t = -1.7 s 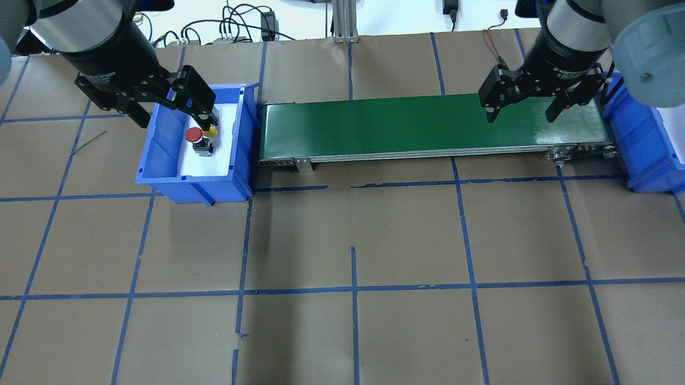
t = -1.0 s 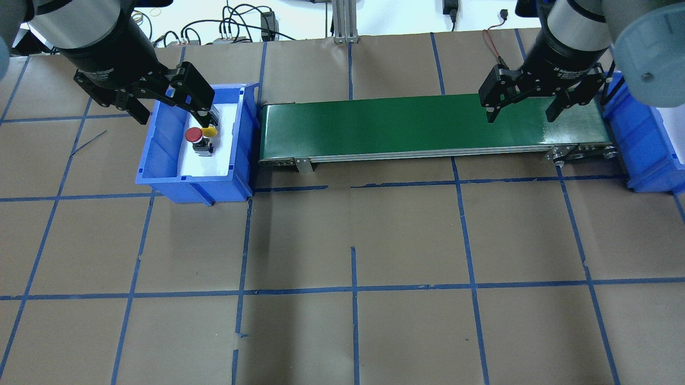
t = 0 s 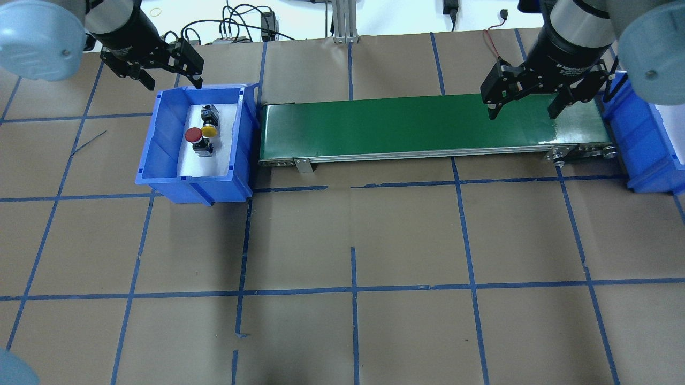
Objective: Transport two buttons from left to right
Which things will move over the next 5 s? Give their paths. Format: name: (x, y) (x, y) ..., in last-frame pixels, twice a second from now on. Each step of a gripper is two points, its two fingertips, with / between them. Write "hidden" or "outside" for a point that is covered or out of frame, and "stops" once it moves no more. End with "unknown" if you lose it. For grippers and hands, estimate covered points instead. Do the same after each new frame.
yellow push button: (210, 121) (210, 121) (210, 121) (210, 121) (210, 121) (210, 121) (210, 121) (210, 118) (215, 110) (242, 105) (269, 100)
robot's left gripper: (155, 87)/(198, 85) (174, 92)/(213, 90) (180, 97)/(216, 96) (192, 105)/(223, 101) (196, 111)/(226, 107) (198, 114)/(227, 111) (197, 116)/(225, 113) (205, 117)/(220, 115) (201, 103)/(213, 101) (187, 79)/(201, 76) (250, 82)/(265, 78)

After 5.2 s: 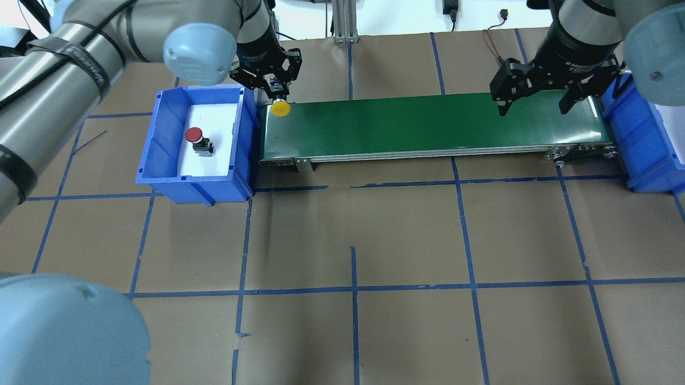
yellow push button: (278, 98) (288, 110) (299, 118) (308, 120) (314, 120) (320, 120) (326, 120) (331, 119) (337, 119) (343, 119) (348, 119)
robot's left gripper: (270, 93)/(284, 90) (287, 111)/(300, 108) (286, 113)/(304, 110) (275, 112)/(312, 104) (263, 99)/(302, 92) (223, 87)/(262, 81) (210, 84)/(250, 79) (185, 97)/(225, 95) (173, 115)/(211, 114) (175, 123)/(212, 122) (179, 129)/(215, 128)
robot's right gripper: (503, 111)/(560, 109) (504, 112)/(560, 110) (504, 113)/(560, 110) (502, 113)/(558, 110) (503, 111)/(558, 109) (508, 106)/(564, 104) (519, 103)/(577, 101) (528, 103)/(586, 100) (545, 101)/(605, 97) (576, 92)/(638, 89) (576, 95)/(639, 92)

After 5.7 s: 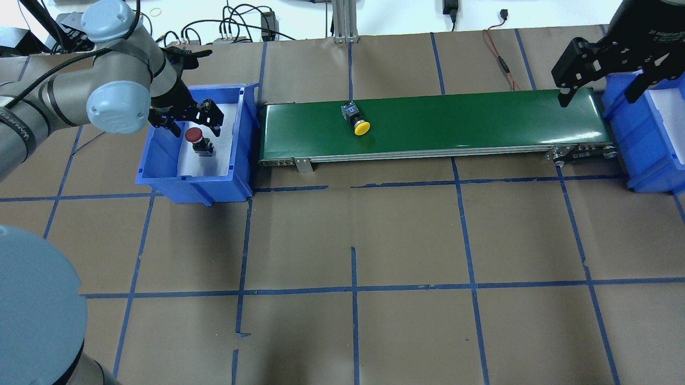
yellow push button: (355, 119) (362, 118) (367, 118) (372, 118) (377, 118) (383, 117) (388, 117) (394, 117) (399, 116) (403, 115) (409, 115)
red push button: (199, 141) (199, 141) (199, 141) (198, 133) (195, 115) (223, 105) (257, 108) (291, 110) (293, 114) (299, 116) (305, 115)
robot's left gripper: (181, 134)/(217, 133) (178, 136)/(214, 134) (182, 137)/(212, 135) (187, 130)/(203, 129) (181, 110)/(198, 107) (221, 78)/(241, 74) (267, 82)/(285, 77) (281, 106)/(297, 101) (279, 107)/(301, 101) (265, 97)/(304, 86) (222, 86)/(264, 79)

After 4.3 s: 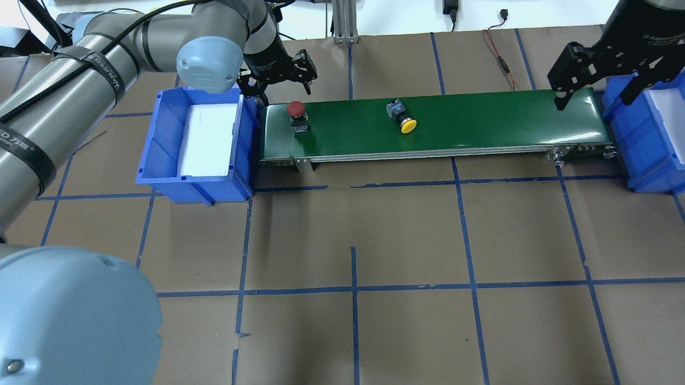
yellow push button: (401, 115) (407, 115) (412, 115) (416, 115) (422, 115) (427, 115) (431, 114) (436, 114) (442, 114) (447, 114) (453, 113)
red push button: (298, 117) (303, 116) (308, 115) (312, 115) (317, 115) (322, 115) (327, 115) (333, 114) (339, 114) (344, 114) (349, 114)
robot's left gripper: (269, 101)/(306, 90) (240, 87)/(281, 79) (189, 95)/(234, 89) (160, 102)/(210, 96) (153, 108)/(204, 103) (161, 118)/(211, 116) stops
robot's right gripper: (560, 105)/(622, 101) (559, 103)/(620, 98) (554, 102)/(614, 96) (552, 103)/(612, 97) (551, 104)/(610, 99) (551, 103)/(611, 98) (551, 104)/(611, 99) (552, 104)/(612, 99) (553, 103)/(614, 99) (554, 99)/(615, 95) (556, 63)/(613, 57)

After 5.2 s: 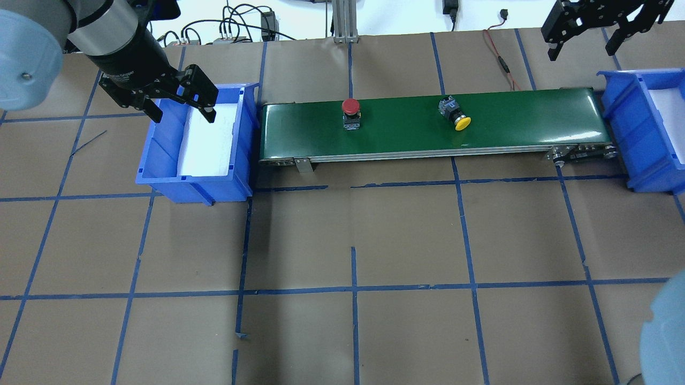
yellow push button: (455, 113) (461, 113) (466, 113) (472, 112) (478, 112) (483, 112) (489, 111) (495, 111) (501, 111) (506, 110) (512, 110)
red push button: (351, 113) (357, 113) (363, 113) (368, 113) (374, 113) (380, 112) (387, 112) (392, 112) (398, 112) (403, 111) (409, 111)
robot's right gripper: (554, 57)/(608, 52) (550, 59)/(595, 56) (545, 66)/(588, 63) (542, 70)/(585, 67) (535, 69)/(577, 66) (533, 70)/(574, 67) (533, 69)/(574, 66) (533, 66)/(574, 62) (531, 66)/(572, 62) (530, 70)/(570, 65) (521, 88)/(558, 82)

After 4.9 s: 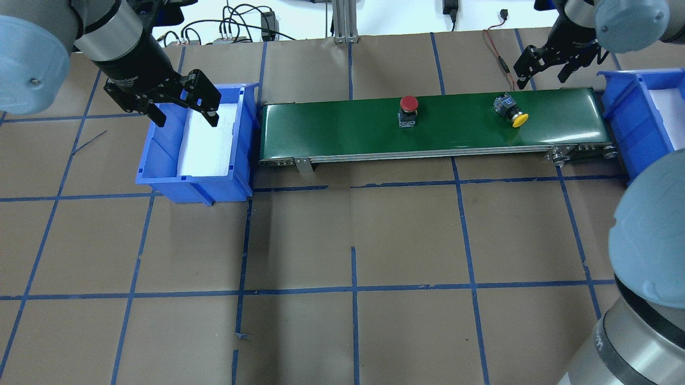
yellow push button: (511, 110) (517, 110) (522, 110) (526, 111) (548, 98) (598, 74) hidden (682, 128) stops
red push button: (408, 111) (414, 111) (420, 110) (425, 110) (432, 110) (437, 110) (442, 109) (448, 109) (454, 109) (460, 108) (465, 108)
robot's right gripper: (523, 85)/(561, 79) (514, 102)/(550, 95) (507, 106)/(541, 99) (508, 108)/(533, 103) (533, 97)/(546, 93) (623, 67)/(639, 64) outside (680, 120)/outside (673, 127)/outside (678, 116)/outside (655, 97)/outside

